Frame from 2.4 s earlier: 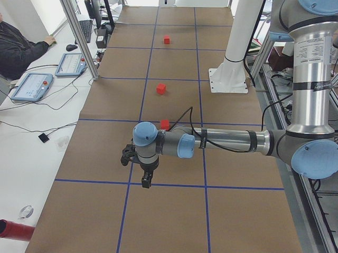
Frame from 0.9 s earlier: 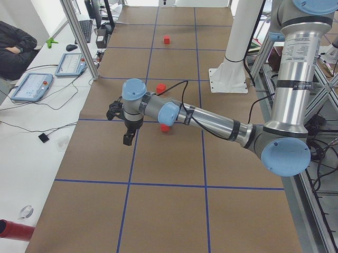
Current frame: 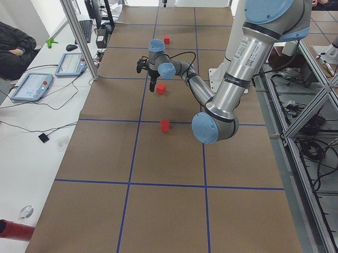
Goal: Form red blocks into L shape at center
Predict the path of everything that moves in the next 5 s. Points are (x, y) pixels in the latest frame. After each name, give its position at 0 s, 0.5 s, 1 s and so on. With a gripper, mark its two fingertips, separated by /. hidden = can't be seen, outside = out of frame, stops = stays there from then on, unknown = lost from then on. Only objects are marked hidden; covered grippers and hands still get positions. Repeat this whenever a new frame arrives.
red cube: (161, 89) (161, 89) (161, 89) (161, 89) (161, 89) (161, 87) (157, 79) (154, 73) stops
robot's left gripper: (152, 92)/(154, 81) (159, 85)/(164, 76) (158, 85)/(163, 76) (157, 89)/(162, 80) (159, 92)/(164, 84) (160, 89)/(163, 84) (157, 78)/(159, 73) stops

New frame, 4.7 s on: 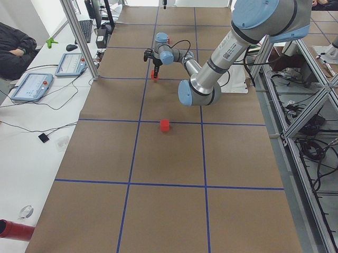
red cube: (167, 40) (167, 40) (167, 40) (167, 40) (167, 40) (166, 40) (165, 39) (163, 38) (164, 46) (166, 59) (167, 72)
robot's left gripper: (155, 78)/(156, 73) (155, 79)/(156, 72) (151, 73)/(152, 65) (140, 78)/(141, 68) (137, 83)/(139, 73) (137, 85)/(139, 75) (137, 85)/(139, 76) (138, 88)/(139, 78) (135, 100)/(137, 89) (128, 116)/(132, 104) (126, 122)/(131, 110)
robot's right gripper: (165, 9)/(164, 5) (164, 9)/(163, 5) (163, 11)/(161, 8) (163, 26)/(161, 22) (165, 35)/(163, 31) (168, 40)/(166, 35) (169, 42)/(167, 38) (166, 40)/(165, 38) (163, 45)/(162, 42) (169, 64)/(169, 60) (169, 77)/(169, 73)

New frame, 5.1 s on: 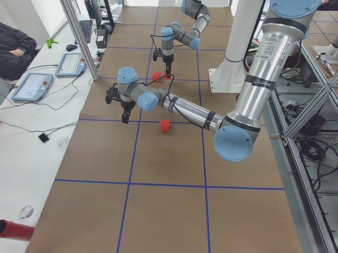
red cube: (167, 75) (165, 76) (164, 76) (162, 76) stops
robot's left gripper: (126, 122)/(131, 110) (126, 123)/(131, 110) (127, 123)/(131, 110) (127, 123)/(131, 110) (127, 123)/(131, 110) (127, 123)/(131, 110) (127, 123)/(131, 110) (127, 122)/(131, 109) (140, 125)/(142, 112) (154, 124)/(156, 112) (160, 128)/(161, 117)
robot's right gripper: (168, 77)/(169, 73) (166, 78)/(167, 73) (164, 78)/(164, 74) (162, 79)/(163, 74) (162, 79)/(162, 74) (162, 78)/(162, 74) (161, 79)/(161, 73) (159, 77)/(159, 70) (153, 67)/(154, 61) (149, 60)/(150, 54) (148, 59)/(150, 53)

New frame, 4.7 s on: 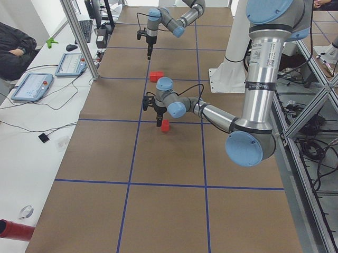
red cube: (165, 125) (165, 125) (164, 125) (160, 117) (151, 104) (143, 89) (145, 87) (147, 84) (149, 83) (151, 82) (152, 82)
robot's left gripper: (158, 126)/(159, 114) (162, 130)/(163, 118) (164, 129)/(164, 120) (160, 123)/(160, 117) (151, 106)/(149, 101) (145, 91)/(139, 87) (151, 88)/(144, 87) (151, 85)/(144, 85) (151, 83)/(145, 83) (154, 82)/(148, 82) (155, 81)/(149, 81)
robot's right gripper: (148, 59)/(150, 53) (149, 59)/(150, 53) (149, 59)/(150, 53) (149, 59)/(150, 53) (150, 56)/(150, 50) (151, 45)/(151, 40) (154, 44)/(153, 39) stops

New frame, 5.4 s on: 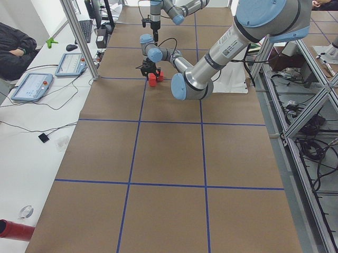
robot's left gripper: (156, 81)/(149, 80) (158, 79)/(146, 78) (154, 80)/(143, 78) (153, 96)/(144, 90) (147, 118)/(144, 108) (138, 147)/(142, 133) (145, 177)/(149, 160) (150, 187)/(155, 169) stops
robot's right gripper: (156, 46)/(155, 41) (156, 46)/(155, 41) (156, 45)/(155, 40) (156, 41)/(155, 36) (155, 30)/(155, 25) (157, 17)/(156, 13) (162, 10)/(162, 7) (165, 9)/(165, 6) (165, 8)/(166, 4) (165, 5)/(166, 1) (167, 4)/outside

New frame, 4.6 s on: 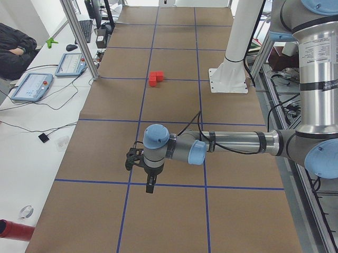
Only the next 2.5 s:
robot's left gripper: (150, 190)/(154, 171) (150, 190)/(154, 171) (151, 189)/(155, 171) (156, 181)/(159, 163) (160, 182)/(164, 164) (161, 180)/(165, 162)

